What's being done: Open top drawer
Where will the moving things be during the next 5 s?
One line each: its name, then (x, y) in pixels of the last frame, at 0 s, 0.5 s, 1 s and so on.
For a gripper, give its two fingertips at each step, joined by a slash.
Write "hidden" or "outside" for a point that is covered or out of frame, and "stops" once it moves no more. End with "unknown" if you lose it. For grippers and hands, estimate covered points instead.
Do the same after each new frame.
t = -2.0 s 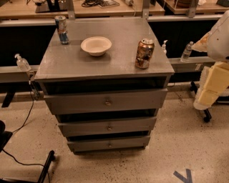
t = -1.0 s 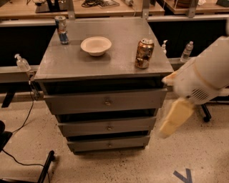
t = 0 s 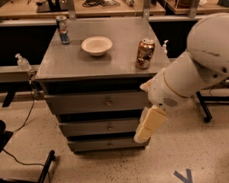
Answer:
robot gripper with yellow fingers: (141, 87)/(138, 140) (135, 89)/(137, 142) (129, 91)/(135, 143) (125, 92)/(135, 142) (128, 92)/(139, 138) (129, 91)/(140, 132) (127, 88)/(138, 126) (122, 88)/(131, 123) (116, 89)/(125, 121) (114, 90)/(124, 123) (114, 94)/(125, 126)

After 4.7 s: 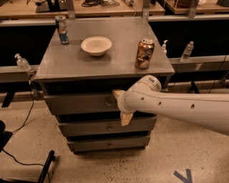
gray top drawer: (106, 98) (106, 99) (106, 101) (106, 101) (106, 101) (106, 101) (106, 101) (106, 102) (106, 105) (106, 108) (106, 112)
robot gripper with yellow fingers: (113, 91)/(124, 124) (115, 96)/(125, 127) (118, 100)/(128, 128) (116, 91)/(127, 121) (116, 89)/(125, 117) (115, 90)/(123, 116) (114, 94)/(122, 119) (113, 97)/(124, 126) (115, 102)/(126, 131) (118, 107)/(129, 137) (121, 115)/(131, 146)

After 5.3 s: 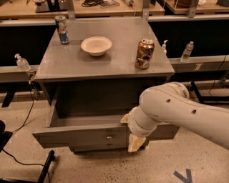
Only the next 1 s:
robot gripper with yellow fingers: (121, 121)/(132, 151) (121, 112)/(132, 149) (123, 95)/(136, 143)

